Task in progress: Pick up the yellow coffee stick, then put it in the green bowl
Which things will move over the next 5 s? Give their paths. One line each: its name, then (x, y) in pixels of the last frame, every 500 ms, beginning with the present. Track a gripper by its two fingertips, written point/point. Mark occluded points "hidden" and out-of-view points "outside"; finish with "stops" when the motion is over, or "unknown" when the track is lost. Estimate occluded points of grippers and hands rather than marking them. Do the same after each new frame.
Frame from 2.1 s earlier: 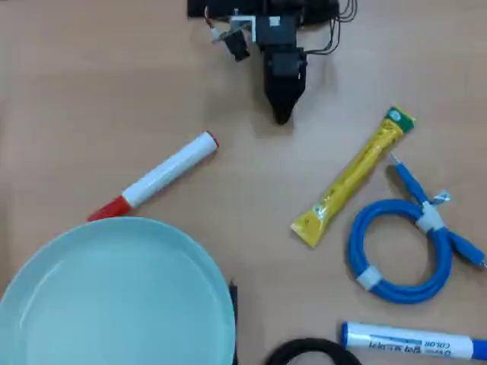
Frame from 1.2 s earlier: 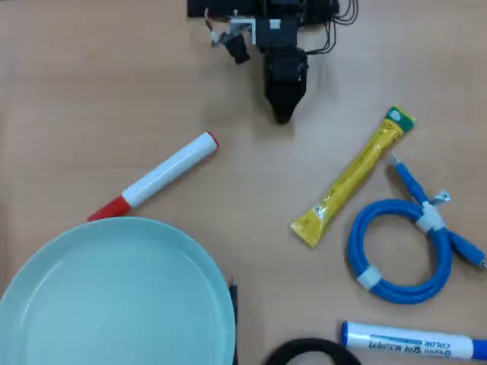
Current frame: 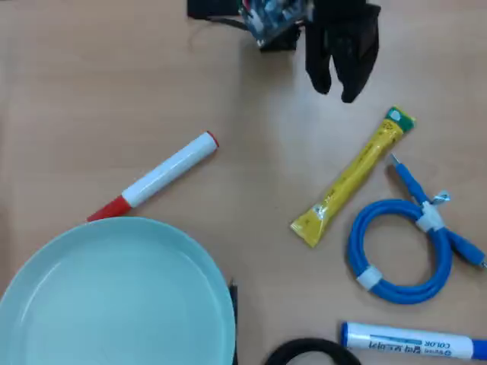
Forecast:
yellow coffee stick: (353, 176) (353, 176) (353, 176) (353, 176) (352, 174) (350, 172) (347, 165) (344, 157) (359, 108) (338, 108) (248, 124)
gripper: (351, 103)/(339, 99) (381, 144)/(343, 126) (400, 164)/(348, 136) (397, 183)/(349, 150) (383, 188)/(344, 154) (353, 170)/(349, 167) (345, 163)/(344, 161) (345, 159)/(344, 157) (360, 122)/(359, 120) (349, 128)/(348, 127) (236, 146)/(236, 145)

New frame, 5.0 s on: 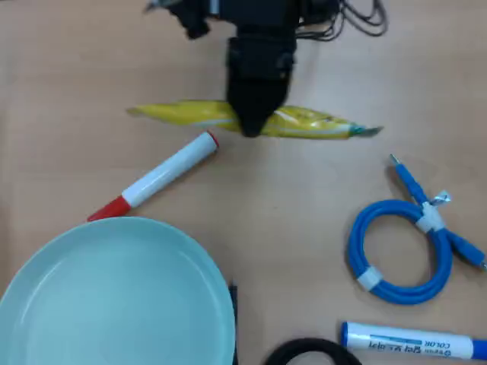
yellow coffee stick: (255, 120) (150, 184) (138, 216) (132, 245) (126, 275) (131, 277) (131, 285) stops
gripper: (246, 146)/(246, 144) (144, 204)/(145, 203) (111, 246)/(112, 245) (126, 281)/(127, 280) (124, 295)/(125, 294) (115, 306)/(124, 294) (102, 299)/(135, 270) (101, 298)/(135, 270) (136, 261)/(170, 228) (197, 215)/(220, 175) (252, 187)/(265, 152)

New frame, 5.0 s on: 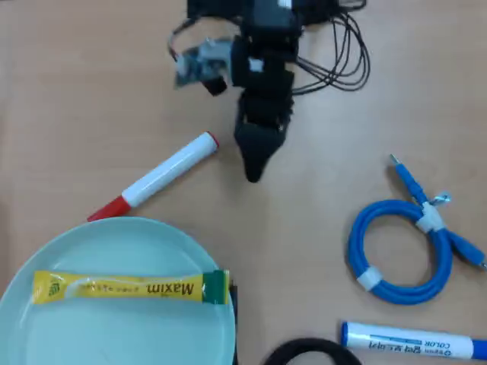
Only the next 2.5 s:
gripper: (255, 188)/(267, 152) (275, 171)/(281, 142) (284, 155)/(287, 134) (284, 121)/(285, 113) stops

